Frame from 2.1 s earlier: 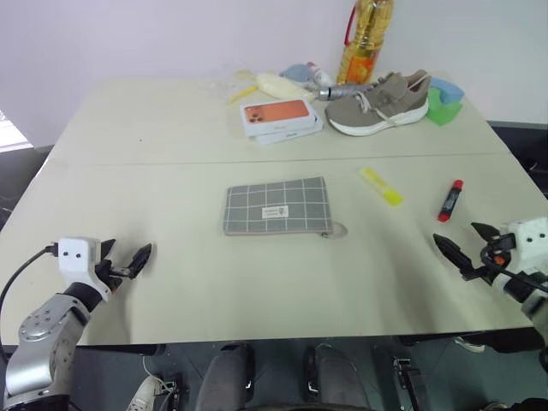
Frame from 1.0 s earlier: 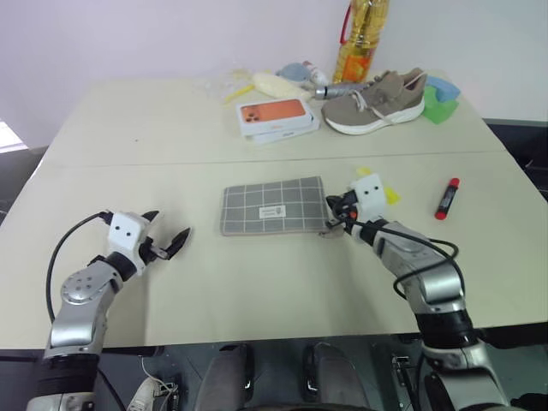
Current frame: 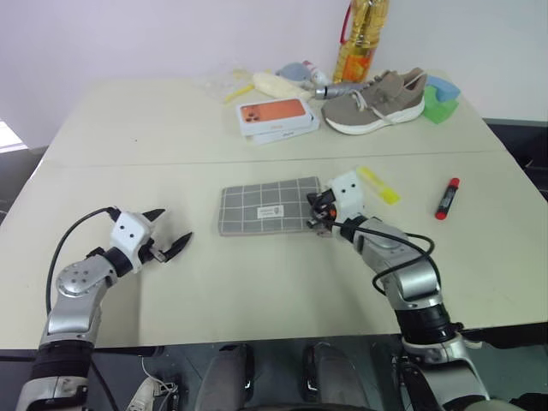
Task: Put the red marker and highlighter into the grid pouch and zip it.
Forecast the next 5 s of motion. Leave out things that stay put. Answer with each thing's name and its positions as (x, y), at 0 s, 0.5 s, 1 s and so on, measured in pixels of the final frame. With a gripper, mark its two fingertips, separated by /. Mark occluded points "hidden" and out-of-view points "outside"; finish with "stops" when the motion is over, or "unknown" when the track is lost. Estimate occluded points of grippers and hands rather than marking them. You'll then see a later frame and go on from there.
gray grid zipper pouch: (271, 208) (269, 206) (268, 206) (266, 204) (266, 199) (270, 193) (280, 188) (290, 184) (295, 183) (287, 179) (278, 175)
left gripper: (165, 209)/(193, 232) (191, 207)/(207, 231) (221, 207)/(224, 230) (234, 212)/(228, 224) (231, 212)/(228, 222) (234, 211)/(232, 219) (247, 207)/(244, 216) (259, 204)/(256, 213) (264, 201)/(260, 211) (257, 197)/(255, 206) (249, 193)/(249, 202)
right gripper: (307, 223)/(307, 195) (305, 222)/(306, 200) (302, 224)/(304, 203) (300, 223)/(308, 204) (301, 221)/(322, 203) (294, 219)/(321, 203) (279, 220)/(297, 209) (263, 221)/(272, 214) (272, 219)/(278, 213) (318, 207)/(328, 200) (365, 196)/(378, 188)

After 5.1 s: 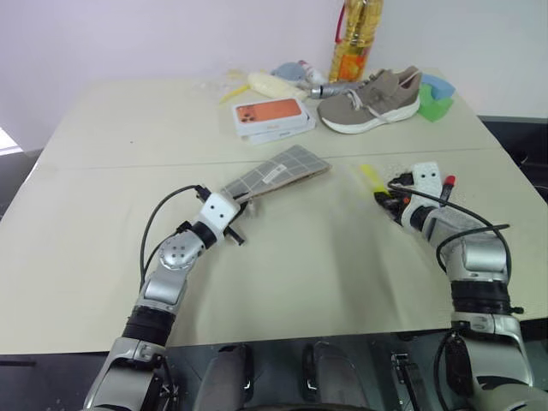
gray grid zipper pouch: (277, 174) (279, 174) (281, 175) (283, 176) (289, 184) (295, 192) (300, 195) (300, 193) (300, 190) (300, 189) (296, 187)
yellow highlighter: (376, 182) (357, 185) (339, 194) (324, 201) hidden hidden hidden hidden hidden hidden hidden
red and black marker: (444, 197) (446, 198) (448, 199) (450, 200) (450, 200) (450, 200) (450, 200) (449, 200) (446, 199) (442, 193) (405, 191)
left gripper: (247, 193)/(248, 201) (249, 193)/(249, 201) (250, 193)/(251, 201) (252, 193)/(253, 201) (257, 199)/(257, 208) (263, 206)/(261, 215) (270, 208)/(265, 218) (269, 206)/(266, 215) (269, 204)/(267, 213) (269, 203)/(266, 212) (264, 200)/(262, 208)
right gripper: (374, 193)/(388, 185) (361, 200)/(374, 191) (345, 211)/(357, 200) (333, 219)/(343, 207) (352, 208)/(372, 197) (372, 198)/(401, 186) (405, 196)/(442, 190) (427, 203)/(450, 197) (438, 207)/(452, 202) (436, 204)/(449, 200) (409, 206)/(419, 200)

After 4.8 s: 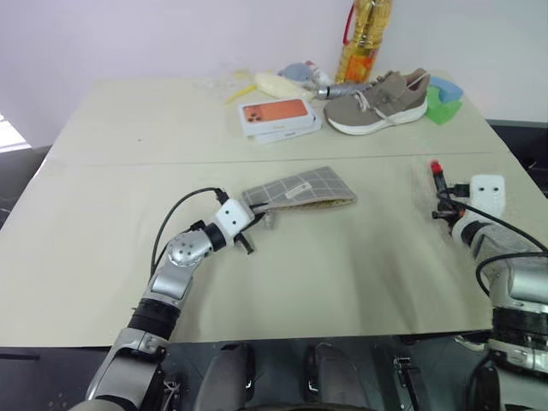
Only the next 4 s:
gray grid zipper pouch: (300, 189) (290, 183) (296, 188) (308, 195) (316, 191) (324, 192) (313, 192) (303, 193) (296, 194)
red and black marker: (441, 185) (351, 199) (342, 209) (339, 210) hidden hidden hidden hidden hidden
left gripper: (268, 203)/(265, 212) (257, 196)/(257, 204) (264, 200)/(262, 208) (275, 203)/(271, 212) (280, 200)/(279, 208) (286, 196)/(286, 204) (276, 195)/(277, 206) (266, 195)/(268, 209) (249, 195)/(261, 216)
right gripper: (438, 199)/(449, 195) (366, 218)/(374, 208) (359, 224)/(367, 215) (346, 225)/(356, 213) (309, 228)/(325, 211) (280, 220)/(301, 203) (315, 217)/(333, 204) (350, 215)/(365, 204) (363, 223)/(386, 208)

